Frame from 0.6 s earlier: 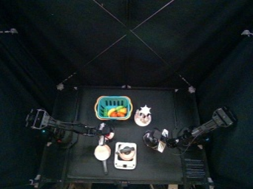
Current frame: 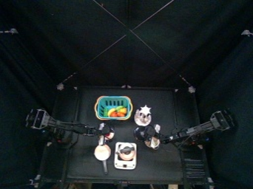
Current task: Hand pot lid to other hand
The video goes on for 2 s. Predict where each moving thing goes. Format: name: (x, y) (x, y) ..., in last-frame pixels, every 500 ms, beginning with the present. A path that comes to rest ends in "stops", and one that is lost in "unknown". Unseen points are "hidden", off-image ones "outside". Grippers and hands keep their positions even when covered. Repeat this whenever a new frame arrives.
black pot lid: (141, 133) (134, 132) (130, 130) stops
robot's left gripper: (112, 137) (113, 137) (119, 129) (123, 128) (124, 128)
robot's right gripper: (145, 134) (137, 133) (133, 131) stops

